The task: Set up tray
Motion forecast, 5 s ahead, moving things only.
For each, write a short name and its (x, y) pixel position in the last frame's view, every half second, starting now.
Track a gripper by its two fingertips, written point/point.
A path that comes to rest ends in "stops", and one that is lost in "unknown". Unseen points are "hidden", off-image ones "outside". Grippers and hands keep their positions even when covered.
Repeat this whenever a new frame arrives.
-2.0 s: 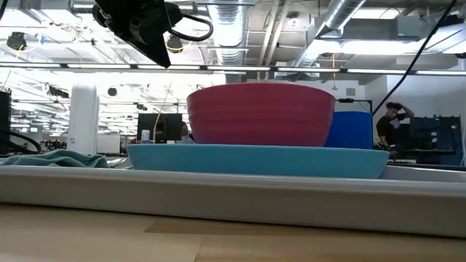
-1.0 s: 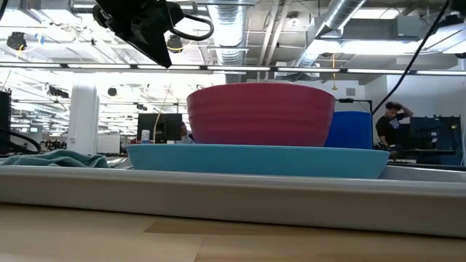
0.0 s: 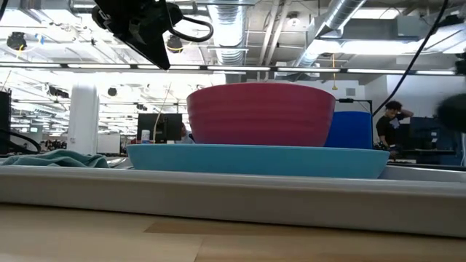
iridescent metal fork: hidden hidden hidden hidden hidden hidden hidden (269, 33) (189, 63) (117, 101) (76, 132)
robot's left gripper: (163, 67)/(166, 68) (163, 66)/(166, 68) (163, 66)/(166, 68) (163, 67)/(166, 68) (163, 67)/(166, 68) (162, 67)/(165, 69) (148, 64)/(150, 66) (134, 30)/(136, 31) outside outside outside
robot's right gripper: outside outside outside outside outside outside (449, 56)/(449, 56) (248, 38)/(248, 38) (180, 67)/(180, 67) (96, 98)/(96, 99) (103, 127)/(104, 127)

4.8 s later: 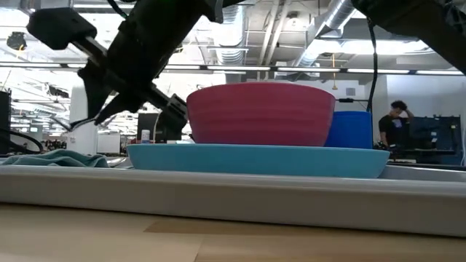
iridescent metal fork: (74, 124) (79, 143) (84, 163) (84, 163) (84, 163) (84, 163) (84, 163) (84, 163) (84, 163) (84, 164) (92, 160)
teal cloth napkin: (55, 160) (52, 162) (49, 163) (49, 163) (49, 163) (49, 163) (49, 163) (49, 163) (49, 163) (49, 163) (43, 158)
robot's left gripper: outside outside (111, 5)/(112, 3) (53, 49)/(54, 48) (0, 119)/(2, 119) (41, 84)/(41, 79) (86, 109)/(94, 101) (91, 118)/(102, 111) (98, 148)/(109, 143) (85, 171)/(98, 167) (100, 172)/(103, 171)
robot's right gripper: (97, 121)/(97, 121) (99, 126)/(105, 129) (85, 106)/(96, 112) outside outside outside outside (346, 61)/(351, 64) (340, 73)/(346, 76) (335, 68)/(340, 72) (335, 69)/(340, 73)

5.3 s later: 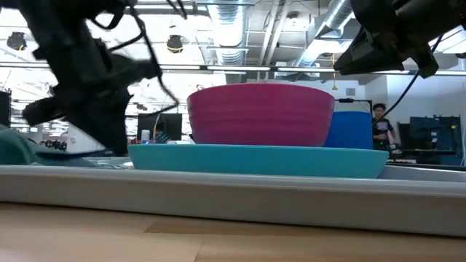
iridescent metal fork: (103, 151) (105, 124) (85, 136) (76, 154) (84, 161) (91, 166) (91, 166) (91, 166) (103, 156) (103, 164) (109, 151)
green-handled fork: (91, 165) (91, 165) (91, 165) (91, 165) (91, 165) (91, 165) (91, 165) (89, 166) (78, 148) (77, 156) (66, 130)
teal cloth napkin: (35, 153) (35, 152) (39, 157) stops
robot's left gripper: (125, 153)/(127, 153) (147, 116)/(147, 116) (107, 134)/(107, 134) (98, 158)/(100, 157) (92, 158)/(97, 158) (87, 159)/(90, 160) (91, 160)/(94, 162) (82, 171)/(85, 173) (98, 162)/(100, 163) (95, 160)/(97, 160) (90, 137)/(92, 139)

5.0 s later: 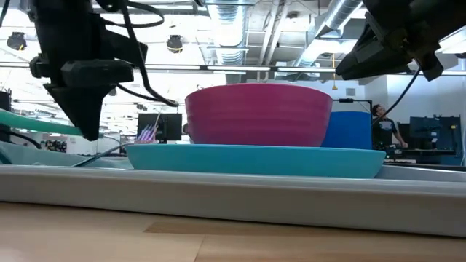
iridescent metal fork: (109, 151) (106, 163) hidden hidden hidden hidden hidden hidden hidden hidden hidden
green-handled fork: (66, 130) (52, 138) (56, 126) (62, 130) (67, 153) (76, 165) stops
robot's left gripper: (90, 137)/(92, 139) (63, 145)/(63, 147) (67, 123)/(68, 125) (84, 133)/(88, 134) (71, 158)/(80, 163) (93, 102)/(102, 108) (143, 62)/(150, 68) (140, 61)/(148, 67) (134, 64)/(142, 69) (131, 63)/(139, 68) (128, 65)/(136, 70)
robot's right gripper: (337, 75)/(342, 79) (337, 76)/(342, 79) (335, 76)/(340, 80) (335, 78)/(340, 81) (334, 77)/(339, 80) (334, 77)/(339, 80) (358, 95)/(363, 100) outside outside outside outside

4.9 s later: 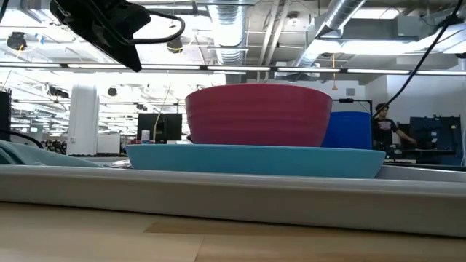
robot's left gripper: (129, 65)/(136, 70) (127, 65)/(133, 71) (110, 59)/(116, 64) (89, 61)/(95, 65) (77, 62)/(82, 64) (71, 63)/(75, 66) (72, 63)/(76, 65) (76, 61)/(80, 63) (80, 61)/(85, 62) (82, 62)/(87, 61) (80, 10)/(82, 6)
robot's right gripper: outside outside (450, 88)/(450, 88) outside outside outside outside outside outside (426, 21)/(427, 24) (189, 8)/(190, 10)

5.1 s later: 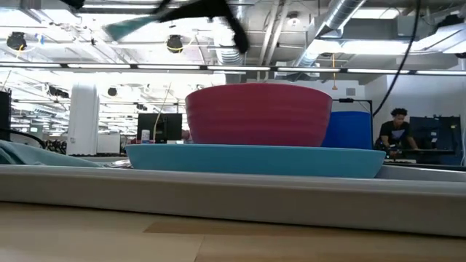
teal and white patterned knife: (135, 24) (109, 98) (130, 127) hidden hidden hidden (76, 162) (76, 162) (76, 162) (76, 162) (66, 161)
robot's left gripper: (79, 6)/(81, 2) outside outside outside outside outside (70, 97)/(79, 96) (107, 126)/(117, 127) (114, 148)/(123, 153) (126, 155)/(136, 160) (128, 157)/(135, 161)
robot's right gripper: (160, 15)/(161, 17) (144, 87)/(145, 87) (161, 119)/(161, 120) (138, 107)/(144, 112) (113, 89)/(126, 101) outside outside (365, 1)/(368, 7) (388, 60)/(390, 67) (385, 58)/(388, 66) (362, 73)/(367, 78)

